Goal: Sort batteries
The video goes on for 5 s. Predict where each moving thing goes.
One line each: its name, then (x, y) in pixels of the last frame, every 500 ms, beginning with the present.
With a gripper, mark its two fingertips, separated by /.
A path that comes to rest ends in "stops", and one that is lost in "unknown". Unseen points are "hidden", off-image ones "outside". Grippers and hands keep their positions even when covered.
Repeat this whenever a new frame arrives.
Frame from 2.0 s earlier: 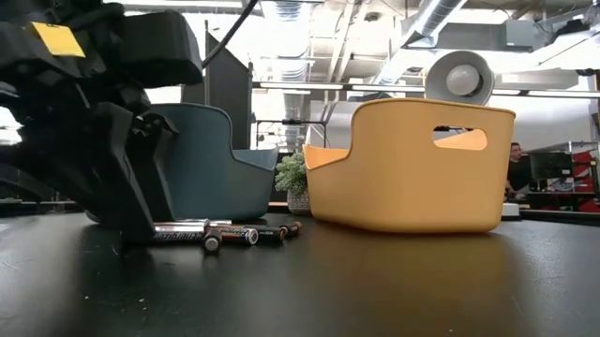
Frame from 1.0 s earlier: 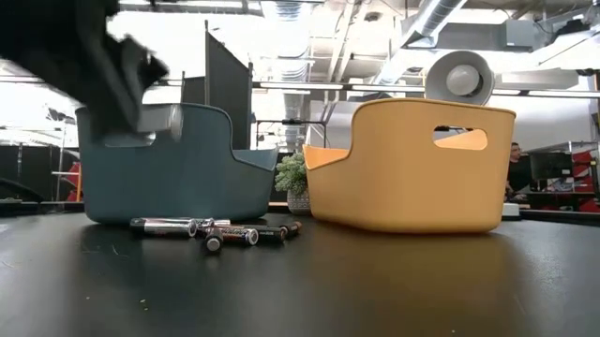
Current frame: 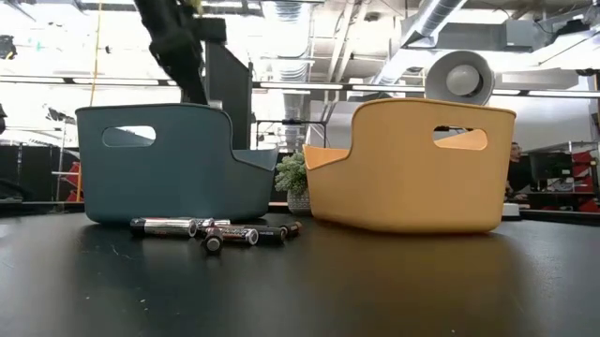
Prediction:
dark teal plastic basket: (174, 164) (174, 164) (174, 164) (174, 164) (174, 164) (174, 164) (170, 163) (161, 161) stops
black robot gripper: (201, 110)/(208, 109) (198, 127)/(208, 125) (196, 143)/(208, 141) (193, 159)/(208, 157) (194, 149)/(209, 147) (188, 113)/(206, 115) (169, 100)/(195, 106) (146, 178)/(176, 175) (139, 197)/(170, 192) (148, 168)/(177, 165) (148, 157)/(177, 156)

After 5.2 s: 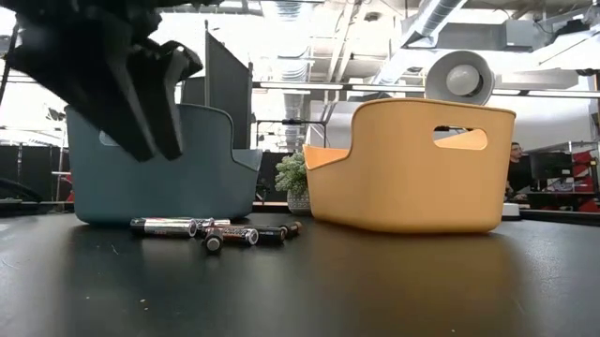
silver and black battery: (164, 227) (164, 227) (164, 227) (166, 227) (170, 227) (153, 229) (141, 226) (147, 181) (188, 65) hidden hidden
black robot gripper: (144, 160)/(174, 158) (141, 189)/(167, 183) (137, 219)/(159, 208) (142, 227)/(162, 216) (153, 223)/(172, 213) (140, 241)/(164, 230) (138, 237)/(152, 229) (141, 191)/(155, 183) (187, 77)/(198, 73) (196, 104)/(207, 101) (204, 132)/(216, 129)

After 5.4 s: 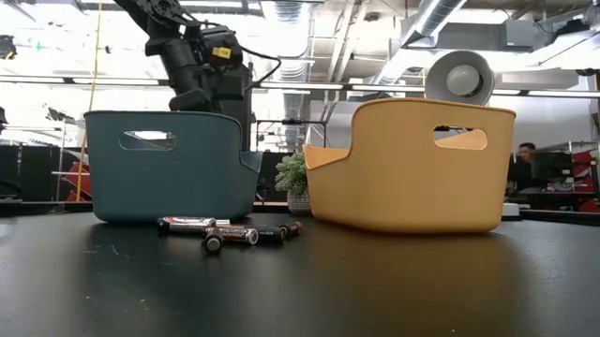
dark teal plastic basket: (172, 167) (172, 167) (172, 167) (172, 167) (166, 160) (154, 166) (155, 166) (157, 166) (160, 167) stops
black robot gripper: (211, 154)/(223, 152) (216, 139)/(229, 138) (224, 105)/(236, 106) (183, 155)/(209, 156) (184, 197)/(211, 192) (175, 151)/(203, 155) (172, 105)/(210, 121) (175, 199)/(203, 192) (163, 226)/(185, 213) (162, 230)/(182, 216) (158, 231)/(177, 219)

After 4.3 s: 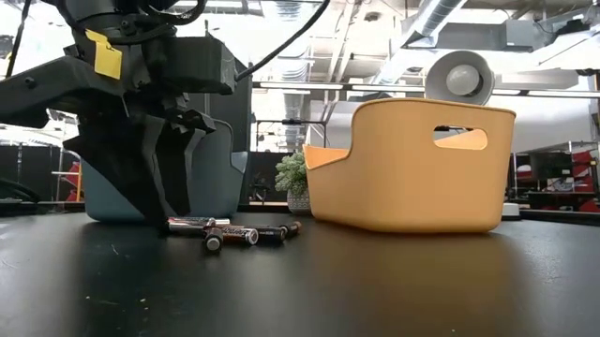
silver and black battery: (187, 226) (181, 228) (175, 229) (171, 231) (171, 232) (172, 229) (169, 213) (166, 197) (179, 140) (198, 72) hidden
silver and black battery: (202, 225) (196, 225) (191, 225) (183, 226) (182, 226) (185, 226) (189, 226) (193, 226) stops
black robot gripper: (163, 229)/(184, 214) (159, 231)/(179, 218) (155, 232)/(174, 221) (144, 236)/(165, 224) (145, 238)/(171, 226) (149, 237)/(175, 226) (150, 222)/(172, 212) (151, 206)/(168, 198) (168, 148)/(179, 142) (191, 93)/(199, 89) (198, 149)/(207, 146)

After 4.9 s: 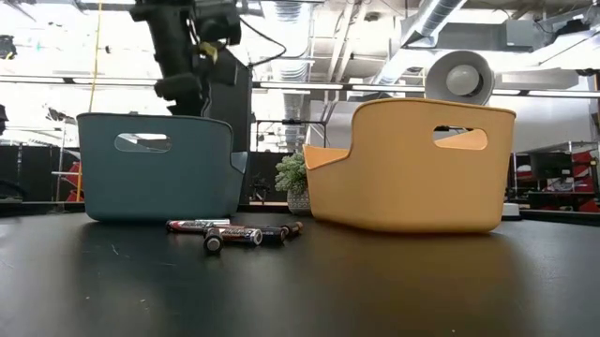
silver and black battery: (195, 227) (195, 227) (195, 227) (195, 227) (195, 227) (195, 227) (195, 227) (191, 227) (183, 227) (166, 230) (157, 222)
black robot gripper: (198, 147)/(205, 144) (200, 156)/(213, 153) (210, 113)/(219, 113) (186, 76)/(204, 83) (178, 116)/(203, 118) (177, 175)/(206, 169) (175, 234)/(210, 219) (173, 236)/(204, 223) (169, 238)/(195, 226) (160, 240)/(183, 230) (159, 231)/(176, 225)

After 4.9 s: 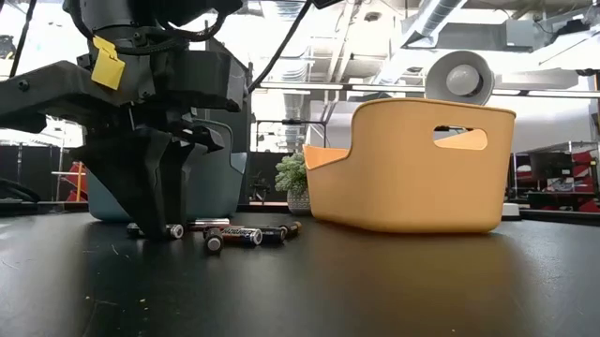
silver and black battery: (155, 231) (165, 186) (176, 141) (204, 74) (215, 120) hidden hidden hidden hidden hidden hidden
dark teal plastic basket: (163, 168) (163, 168) (163, 168) (163, 168) (163, 168) (163, 168) (163, 168) (159, 168) (151, 167) (143, 166) (143, 166)
black robot gripper: (157, 241)/(175, 234) (166, 195)/(180, 189) (176, 149)/(186, 144) (203, 80)/(210, 77) (212, 125)/(218, 123) (217, 115)/(225, 113) (209, 125)/(216, 122) (199, 143)/(207, 141) (197, 153)/(206, 152) (195, 163)/(205, 162) (218, 70)/(225, 67)

